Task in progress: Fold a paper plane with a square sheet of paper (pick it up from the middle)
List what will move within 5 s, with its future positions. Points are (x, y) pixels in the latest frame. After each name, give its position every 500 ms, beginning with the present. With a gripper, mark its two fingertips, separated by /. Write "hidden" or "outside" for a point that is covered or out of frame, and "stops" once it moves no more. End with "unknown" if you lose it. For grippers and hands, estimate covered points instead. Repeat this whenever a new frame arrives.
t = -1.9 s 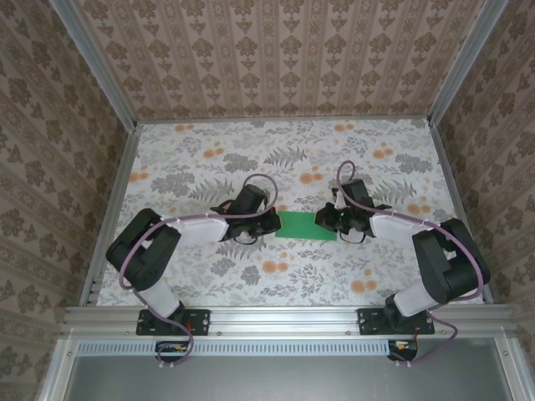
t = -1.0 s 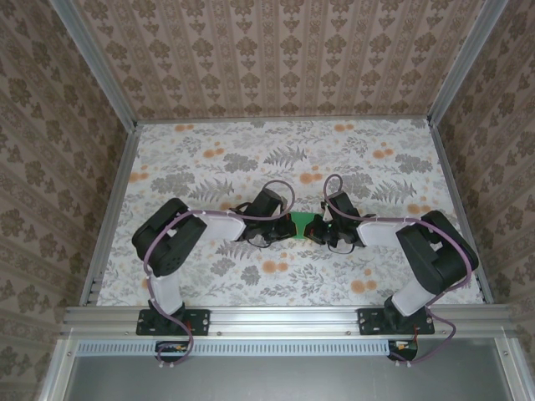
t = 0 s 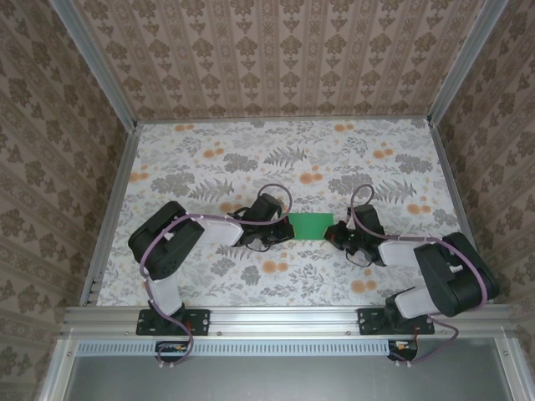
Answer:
green paper: (303, 226) (303, 226) (303, 227) (303, 227) (303, 227) (303, 227) (303, 227) (303, 231) (303, 231) (292, 229) (292, 229)
robot's left gripper: (295, 234)/(295, 234) (295, 233)/(295, 233) (293, 233)/(293, 233) (285, 233)/(285, 233) (258, 226)/(261, 225) (224, 215)/(245, 207) (202, 216)/(228, 204) (211, 217)/(235, 207) (235, 223)/(257, 217) (255, 229)/(271, 224) (265, 233)/(277, 230)
robot's right gripper: (324, 234)/(324, 234) (337, 235)/(337, 235) (316, 234)/(316, 234) (317, 235)/(317, 235) (317, 230)/(320, 232) (279, 218)/(289, 219) (278, 230)/(288, 230) (300, 234)/(314, 234) (314, 226)/(327, 229) (298, 210)/(309, 210) (292, 208)/(308, 208)

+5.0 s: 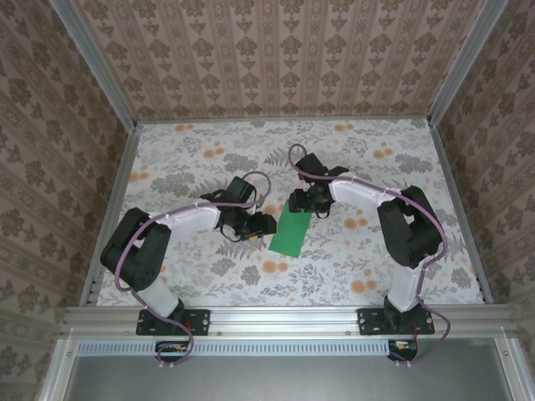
robot's left gripper: (264, 234)/(277, 230) (254, 235)/(266, 229) (256, 237)/(268, 231) (264, 237)/(275, 231) (269, 240)/(279, 234) (272, 239)/(282, 233) (271, 239)/(281, 233) (273, 238)/(281, 232) (273, 238)/(280, 234) (279, 239)/(284, 236) (284, 234)/(290, 229)
robot's right gripper: (293, 208)/(308, 208) (282, 224)/(306, 220) (284, 225)/(305, 221) (287, 224)/(304, 221) (288, 222)/(303, 221) (289, 220)/(301, 220) (288, 219)/(300, 220) (285, 218)/(300, 219) (287, 231)/(294, 231) (289, 235)/(294, 236) (289, 235)/(295, 236)

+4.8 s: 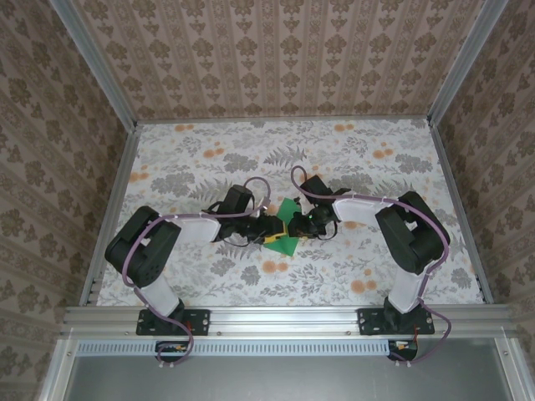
robot's left gripper: (283, 235)/(288, 231) (284, 234)/(292, 227) (286, 234)/(292, 228) (286, 234)/(292, 228) (286, 234)/(291, 230) (294, 231)/(299, 226) stops
robot's right gripper: (289, 235)/(294, 236) (290, 234)/(295, 235) (295, 233)/(300, 234) (295, 231)/(300, 232) (294, 232)/(298, 233) (294, 232)/(298, 233) (300, 226)/(305, 228) (298, 227)/(304, 229) (294, 230)/(299, 232) (298, 231)/(299, 231) (299, 229)/(299, 230)

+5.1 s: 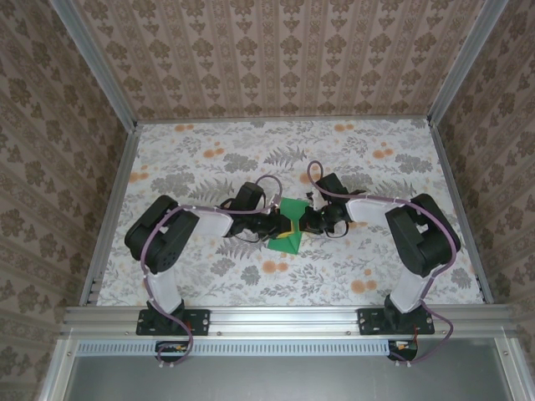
robot's right gripper: (298, 229)/(299, 229) (299, 230)/(300, 230) (299, 229)/(300, 230) (299, 229)/(300, 230) (300, 229)/(301, 229) (299, 227)/(302, 228) (299, 229)/(303, 230) (292, 242)/(293, 243) (291, 248)/(292, 248) stops

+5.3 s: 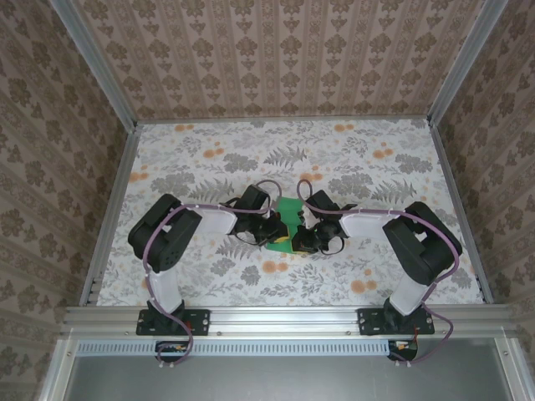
robot's left gripper: (291, 235)/(291, 235) (291, 232)/(291, 231) (290, 236)/(290, 236) (280, 229)/(280, 229) (268, 216)/(269, 216) (289, 227)/(290, 227) (281, 225)/(282, 225) (268, 219)/(269, 219) (274, 212)/(274, 212) (283, 226)/(283, 226) (283, 226)/(283, 226)
robot's right gripper: (292, 250)/(293, 251) (292, 250)/(293, 250) (292, 250)/(294, 250) (293, 250)/(294, 250) (293, 250)/(294, 250) (293, 250)/(294, 250) (293, 250)/(294, 250) (292, 249)/(293, 249) (285, 219)/(292, 220) (289, 225)/(297, 226) (293, 224)/(296, 225)

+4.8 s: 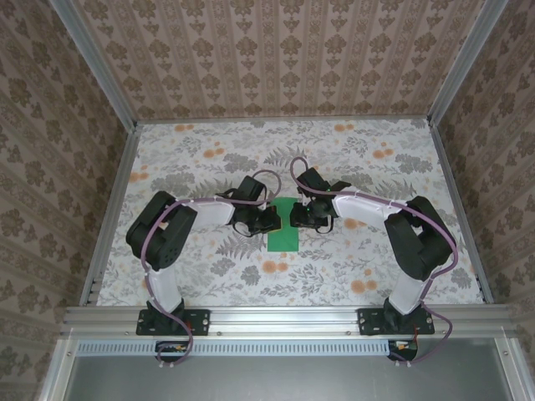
green paper: (283, 225) (283, 225) (282, 224) (282, 224) (282, 224) (282, 223) (282, 223) (276, 213) (265, 205) (255, 198) (260, 208)
robot's left gripper: (283, 226)/(283, 226) (282, 226)/(283, 226) (272, 222)/(282, 217) (272, 225)/(281, 220) (275, 226)/(283, 221) (277, 227)/(284, 223) (281, 226)/(283, 224) (276, 212)/(277, 212) (250, 194)/(251, 194) (258, 203)/(258, 203) (275, 213)/(283, 217)
robot's right gripper: (293, 223)/(300, 223) (290, 231)/(294, 231) (289, 231)/(295, 232) (288, 224)/(296, 225) (293, 223)/(294, 223) (295, 222)/(296, 222) (293, 220)/(303, 222) (309, 206)/(332, 212) (324, 206)/(351, 213) (342, 210)/(370, 220) (353, 215)/(381, 228)

